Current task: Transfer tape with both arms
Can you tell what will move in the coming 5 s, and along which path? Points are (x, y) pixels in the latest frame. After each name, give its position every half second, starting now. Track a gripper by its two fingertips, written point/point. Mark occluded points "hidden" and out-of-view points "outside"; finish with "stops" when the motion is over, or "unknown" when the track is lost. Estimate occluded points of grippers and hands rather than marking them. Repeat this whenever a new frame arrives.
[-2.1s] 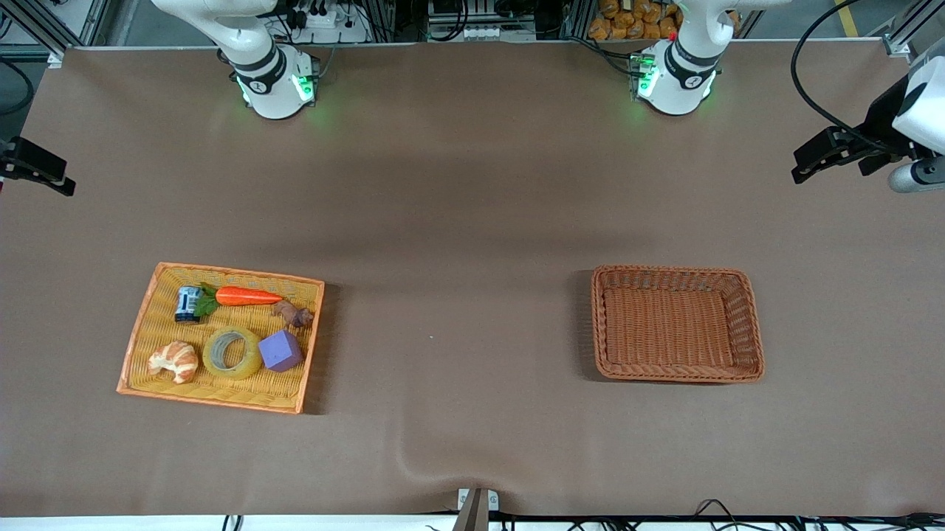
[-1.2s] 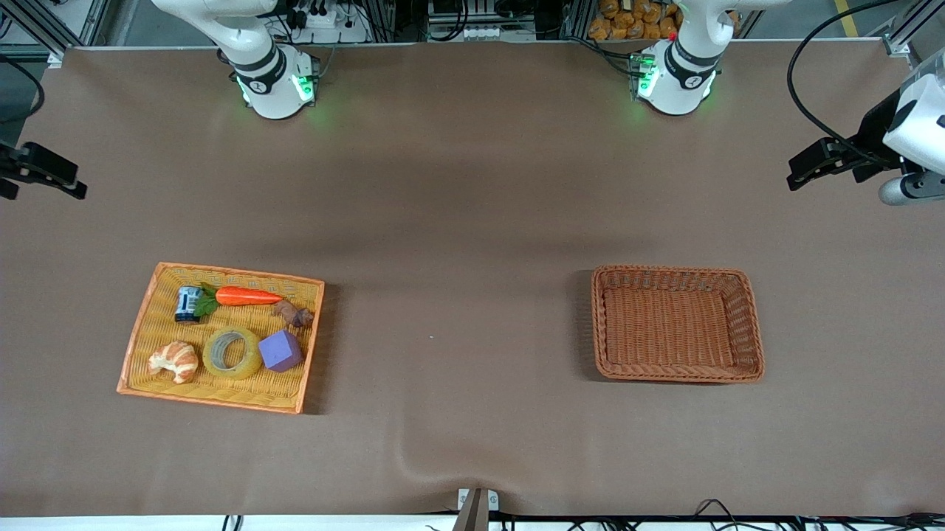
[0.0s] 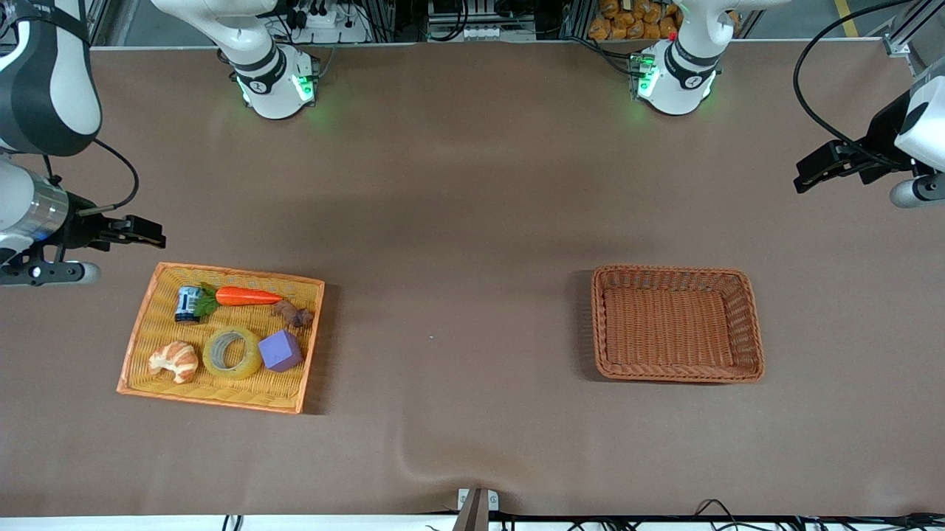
yellow tape roll: (232, 354) (232, 354) (232, 354) (232, 354) (232, 354) (232, 354) (232, 354) (232, 354) (229, 351) (221, 341) (214, 329)
robot's left gripper: (799, 188)/(859, 179) (799, 189)/(859, 180) (800, 191)/(859, 182) (798, 195)/(857, 185) (796, 199)/(854, 190) (795, 200)/(853, 191) (794, 203)/(851, 194) stops
robot's right gripper: (110, 245)/(161, 242) (144, 241)/(194, 234) (157, 277)/(206, 271) (154, 309)/(199, 309) (167, 336)/(208, 344) (180, 333)/(216, 349) (190, 327)/(224, 344) (201, 333)/(232, 350) (214, 343)/(222, 348) (206, 345)/(213, 350) (189, 318)/(197, 322)

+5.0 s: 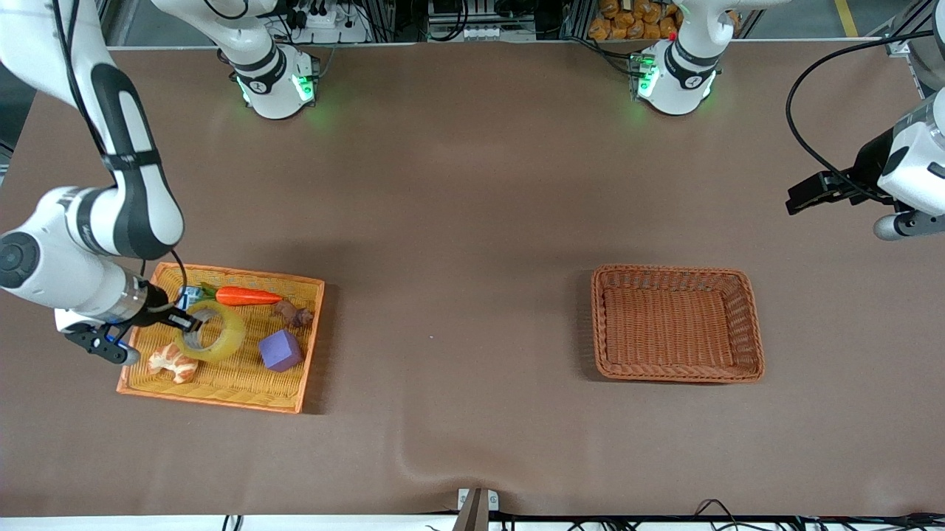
yellow tape roll: (213, 332) (244, 303) (318, 299) (407, 300) (461, 301) (478, 307) stops
robot's left gripper: (791, 209)/(848, 200) (791, 210)/(848, 201) (790, 213)/(847, 203) (789, 215)/(845, 205) (789, 215)/(845, 206) (788, 217)/(844, 207) (789, 218)/(846, 209) (766, 216)/(825, 211) (652, 239)/(707, 242) (511, 283)/(557, 288) (481, 309)/(521, 314)
robot's right gripper: (189, 321)/(197, 325) (215, 291)/(223, 295) (300, 285)/(307, 291) (393, 283)/(400, 289) (452, 282)/(459, 287) (455, 288)/(475, 300) (424, 302)/(456, 324) (327, 292)/(367, 314) (242, 288)/(288, 301) (198, 284)/(245, 288) (141, 281)/(189, 281)

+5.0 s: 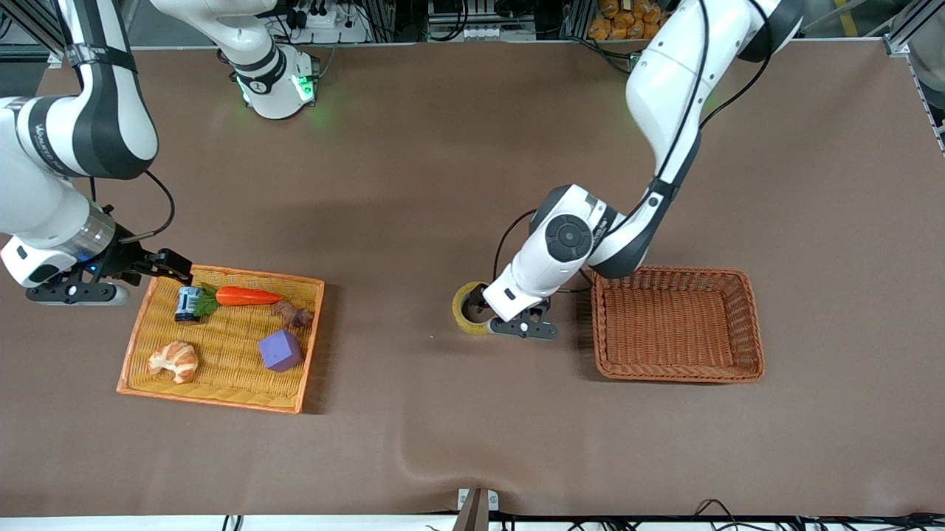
yellow tape roll: (478, 308) (478, 308) (484, 314) (503, 312) (569, 302) (649, 289) (649, 290) (646, 296) (647, 303) stops
robot's left gripper: (480, 309)/(519, 314) (480, 308)/(515, 316) (497, 320)/(509, 324) (511, 318)/(520, 320) (620, 300)/(633, 301) (684, 299)/(694, 304) (663, 300)/(671, 307) (659, 313)/(668, 319) (670, 325)/(709, 348) (702, 314)/(754, 319) (766, 257)/(826, 249)
robot's right gripper: (140, 281)/(188, 281) (98, 268)/(151, 260) (46, 225)/(107, 214) (29, 181)/(92, 170) (43, 173)/(103, 173) stops

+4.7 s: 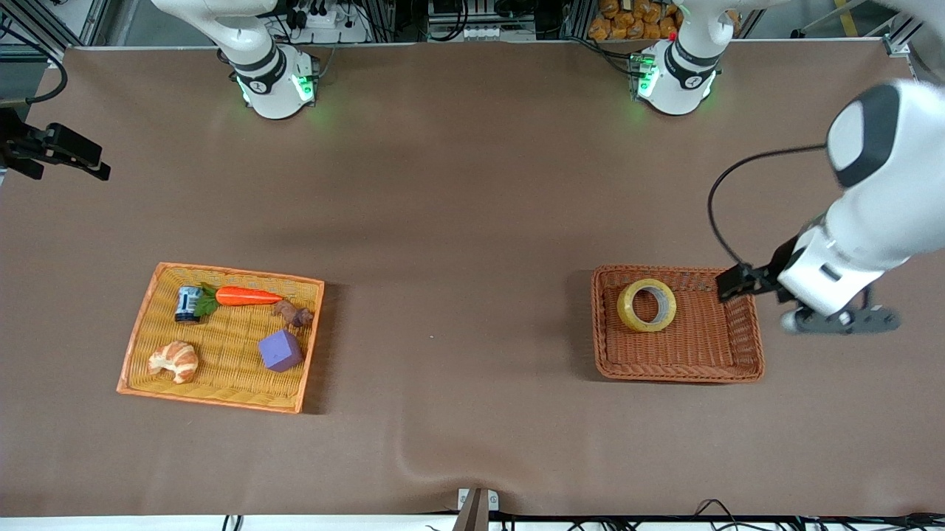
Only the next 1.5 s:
robot's left gripper: (722, 298)/(776, 297) (792, 251)/(852, 240) (824, 216)/(883, 201) (807, 200)/(865, 185)

